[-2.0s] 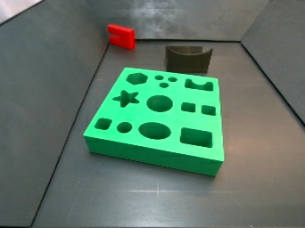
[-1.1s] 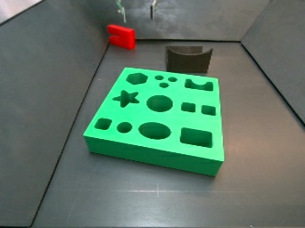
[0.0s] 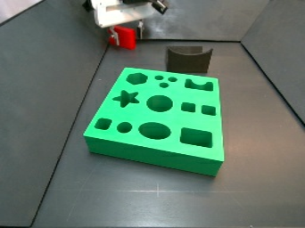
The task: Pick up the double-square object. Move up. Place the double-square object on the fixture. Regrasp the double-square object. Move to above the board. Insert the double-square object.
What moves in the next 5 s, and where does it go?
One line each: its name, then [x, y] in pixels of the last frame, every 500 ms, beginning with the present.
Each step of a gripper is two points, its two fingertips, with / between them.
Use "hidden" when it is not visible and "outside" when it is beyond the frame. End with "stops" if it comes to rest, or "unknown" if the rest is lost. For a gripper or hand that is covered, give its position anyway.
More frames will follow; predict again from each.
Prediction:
red double-square block: [122, 37] [122, 38] [121, 38] [121, 29] [120, 21] [120, 7] [122, 1] [135, 3] [152, 9] [166, 10] [181, 4]
gripper: [139, 38]/[119, 44] [133, 42]/[124, 44] [131, 42]/[122, 44] [131, 40]/[122, 43] [130, 26]/[120, 28] [129, 11]/[119, 13] outside [142, 4]/[130, 6] [160, 14]/[147, 15] [174, 19]/[159, 20] [191, 8]/[176, 9]

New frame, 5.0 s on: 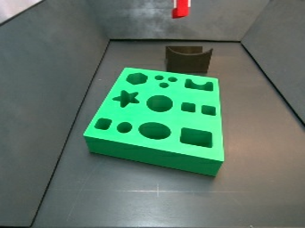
red double-square block: [181, 4] [187, 6] [191, 12] [190, 29] [190, 39] stops
gripper: [191, 8]/[176, 9] [203, 7]/[188, 8] [201, 11]/[187, 12] [198, 39]/[185, 39] [198, 45]/[185, 45] [204, 46]/[179, 45] [211, 30]/[181, 29] [216, 6]/[183, 5] [220, 2]/outside [218, 2]/outside [216, 1]/outside

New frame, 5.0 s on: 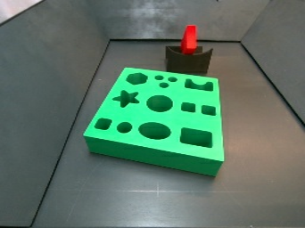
gripper: [216, 1]/outside outside outside outside outside outside outside outside outside outside [205, 15]/[173, 14]

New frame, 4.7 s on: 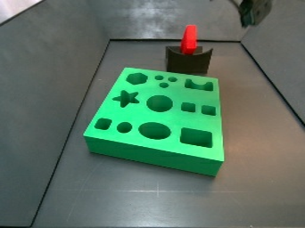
red double-square block: [189, 40] [189, 40] [189, 40] [189, 40] [191, 33] [194, 16] [197, 1] hidden hidden hidden hidden
gripper: outside [203, 24]/[173, 23] [201, 41]/[173, 41] [200, 51]/[173, 51] [194, 43]/[181, 44] [199, 21]/[186, 23] [203, 0]/[189, 1] outside outside outside outside

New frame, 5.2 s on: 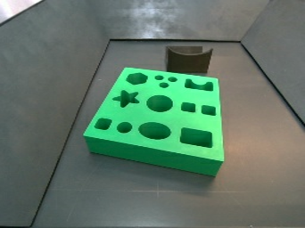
red double-square block: hidden hidden hidden [186, 0] [188, 1] [191, 2] [191, 6] [196, 16] [200, 29] [202, 43] [205, 56]
gripper: outside outside outside outside outside outside [181, 9]/[178, 1] [181, 19]/[183, 11] [192, 41]/[195, 33] [191, 64]/[194, 55] [190, 72]/[193, 64]

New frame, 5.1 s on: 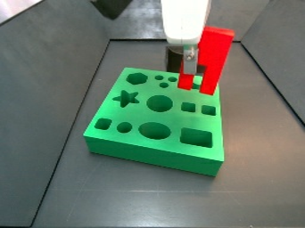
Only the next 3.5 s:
red double-square block: [205, 59] [204, 70] [211, 78] [208, 84] [201, 84] [206, 85] [211, 85] [213, 91]
green board with shaped holes: [158, 118] [158, 118] [158, 118] [158, 118] [156, 118] [160, 118] [164, 117] [166, 117]
gripper: [190, 75]/[193, 66] [189, 86]/[190, 77] [199, 93]/[199, 83] [197, 101]/[196, 90] [186, 100]/[187, 89] [195, 101]/[196, 90] [199, 101]/[199, 89] [198, 103]/[198, 91]

